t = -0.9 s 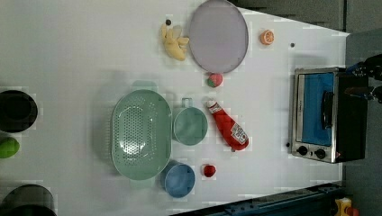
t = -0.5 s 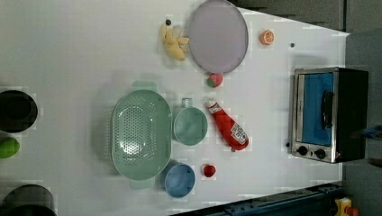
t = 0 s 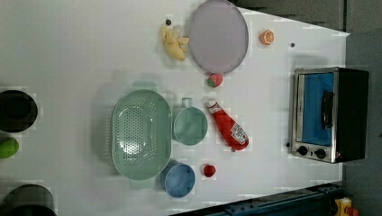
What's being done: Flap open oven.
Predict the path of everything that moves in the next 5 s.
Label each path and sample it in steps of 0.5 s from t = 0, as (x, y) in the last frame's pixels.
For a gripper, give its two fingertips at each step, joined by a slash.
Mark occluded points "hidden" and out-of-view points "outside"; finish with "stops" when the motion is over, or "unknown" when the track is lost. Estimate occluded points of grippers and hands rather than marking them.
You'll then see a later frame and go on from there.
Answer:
blue oven door: (316, 110) (316, 110) (316, 110) (316, 110) (316, 110) (316, 110) (316, 110) (316, 110) (315, 110) (308, 110) (293, 109)
robot gripper: outside (355, 141)/(358, 146) (355, 130)/(358, 132) (347, 123)/(351, 125) (340, 116)/(344, 118) (332, 114)/(335, 115) (327, 112)/(330, 114) (326, 112)/(329, 113) (320, 110)/(323, 112) (300, 107)/(303, 109) (275, 110)/(278, 111)

